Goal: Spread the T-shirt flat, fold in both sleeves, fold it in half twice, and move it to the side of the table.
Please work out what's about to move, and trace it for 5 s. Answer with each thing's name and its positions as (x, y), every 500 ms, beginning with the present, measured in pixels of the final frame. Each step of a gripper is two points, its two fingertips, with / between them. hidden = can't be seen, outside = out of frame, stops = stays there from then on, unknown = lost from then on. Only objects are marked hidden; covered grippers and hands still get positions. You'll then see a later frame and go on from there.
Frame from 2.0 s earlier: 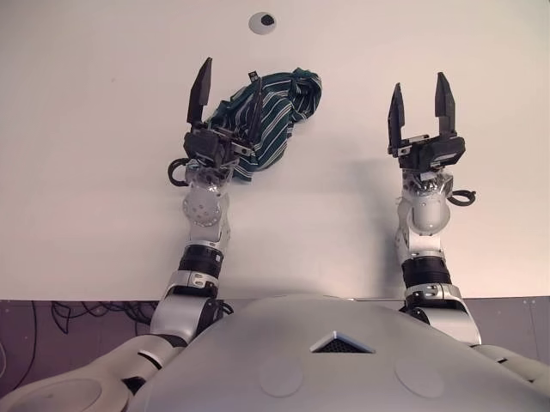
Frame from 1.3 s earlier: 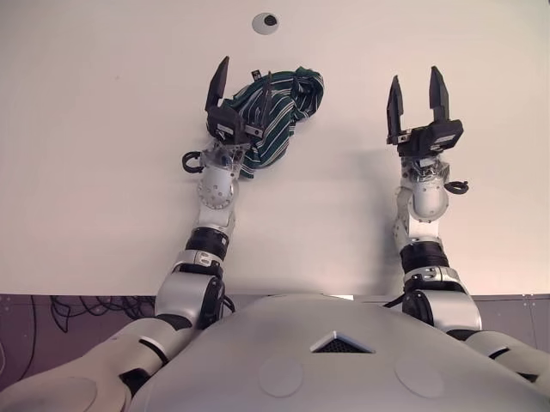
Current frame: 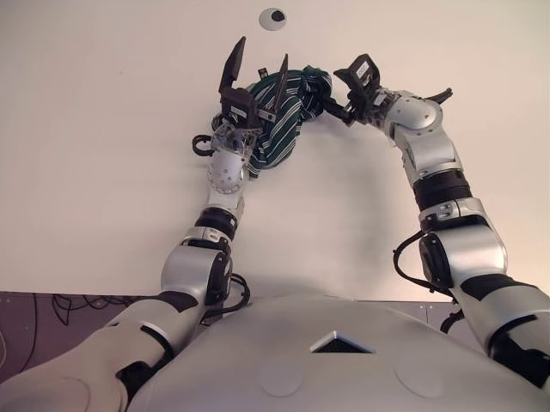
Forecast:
green striped T-shirt: (272, 118) (272, 118) (273, 117) (309, 120) (325, 139) (325, 154) (306, 191) (300, 199) stops
left gripper: (245, 36)/(287, 53) (246, 36)/(288, 53) (247, 35)/(289, 53) (159, 7)/(210, 26) (231, 65)/(259, 102) (277, 109)/(286, 147) (253, 157)/(252, 197) (246, 149)/(245, 189) (261, 136)/(266, 169) (267, 142)/(269, 160) (269, 154)/(269, 158)
right gripper: (316, 98)/(333, 72) (318, 104)/(326, 88) (324, 90)/(328, 83) (390, 106)/(394, 96) (400, 173)/(404, 164) (381, 214)/(383, 205) (385, 211)/(387, 203) (386, 209)/(388, 201) (386, 206)/(388, 199) stops

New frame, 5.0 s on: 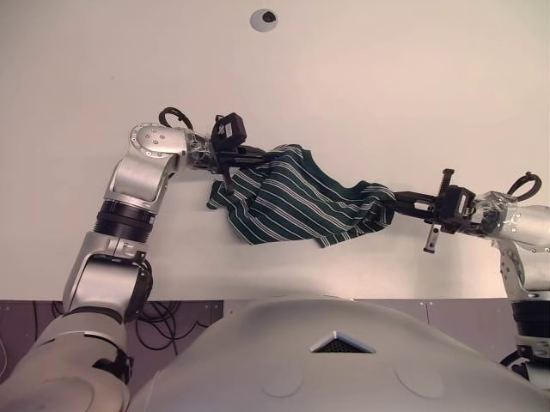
green striped T-shirt: (300, 199) (337, 57) (314, 4) (315, 59) (317, 114) (318, 169) (315, 189) stops
left gripper: (269, 154)/(269, 158) outside outside outside outside (245, 232)/(244, 235) (234, 264)/(224, 285) (186, 170)/(198, 191) (187, 202)/(197, 216) (195, 218)/(199, 225) (216, 211)/(218, 215)
right gripper: (384, 203)/(387, 196) (465, 19)/(471, 9) outside outside outside (389, 256)/(391, 249) (398, 301)/(405, 280) (399, 290)/(408, 261) (415, 274)/(427, 245) (412, 268)/(424, 237) (407, 256)/(422, 223)

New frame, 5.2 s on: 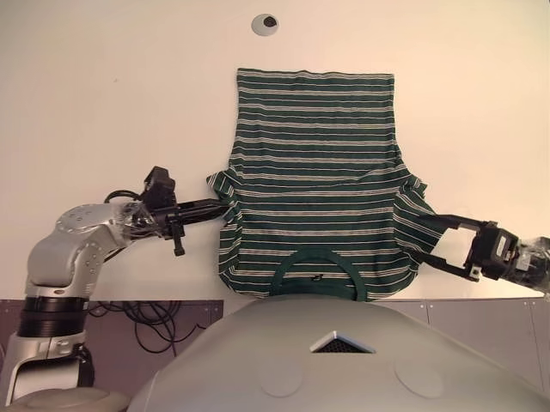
left gripper: (228, 202)/(230, 206) (256, 202)/(259, 210) (273, 199)/(278, 211) (274, 191)/(280, 207) (274, 183)/(281, 204) (273, 182)/(281, 202) (273, 182)/(281, 202) (252, 188)/(259, 211) (233, 217)/(235, 242) (243, 256)/(240, 274) (260, 267)/(258, 276)
right gripper: (405, 250)/(421, 216) (419, 239)/(432, 220) (429, 232)/(439, 223) (434, 231)/(440, 226) (437, 232)/(439, 229) (408, 233)/(412, 229) (362, 234)/(366, 230) (363, 234)/(371, 219) (386, 250)/(394, 223) (386, 275)/(390, 253) (380, 276)/(382, 265)

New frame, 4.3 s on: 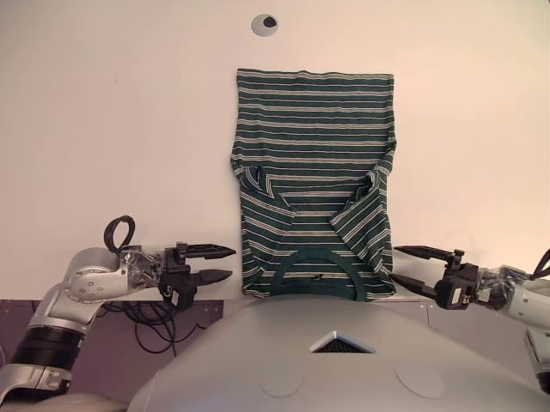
green striped T-shirt: (315, 184) (316, 185) (316, 187) (315, 173) (313, 158) (312, 149) (305, 155) (295, 162) stops
left gripper: (236, 251)/(233, 273) (253, 263)/(251, 275) (270, 274)/(269, 277) (257, 204)/(258, 208) (243, 134)/(246, 138) (235, 99)/(241, 107) (267, 129)/(265, 144) (269, 94)/(262, 98) (270, 103)/(262, 109) (259, 122)/(254, 133) (220, 174)/(220, 196)
right gripper: (388, 275)/(393, 248) (382, 276)/(385, 261) (376, 277)/(377, 273) (374, 208)/(378, 204) (372, 139)/(378, 135) (376, 99)/(388, 91) (339, 172)/(349, 144) (313, 233)/(315, 204) (327, 217)/(332, 189) (350, 209)/(357, 181) (387, 226)/(396, 199)

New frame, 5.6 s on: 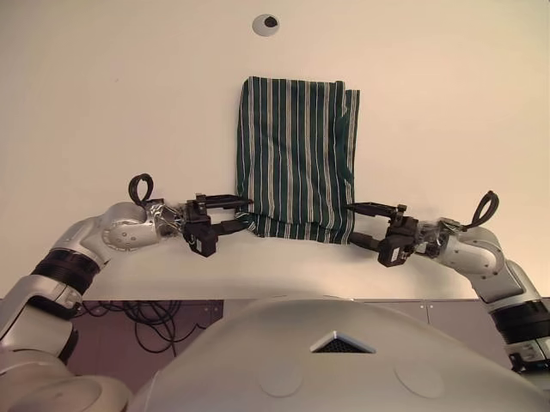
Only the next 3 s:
green striped T-shirt: (297, 161) (294, 163) (298, 194) (301, 198) (301, 185) (327, 156) (354, 128)
left gripper: (254, 202)/(249, 224) (259, 221)/(257, 229) (252, 245)/(251, 253) (253, 198)/(254, 206) (246, 131)/(253, 141) (226, 57)/(242, 63) (213, 1)/(235, 2)
right gripper: (346, 236)/(345, 206) (340, 235)/(337, 223) (358, 254)/(356, 242) (364, 213)/(366, 204) (373, 145)/(383, 140) (362, 127)/(375, 121) (342, 131)/(355, 123)

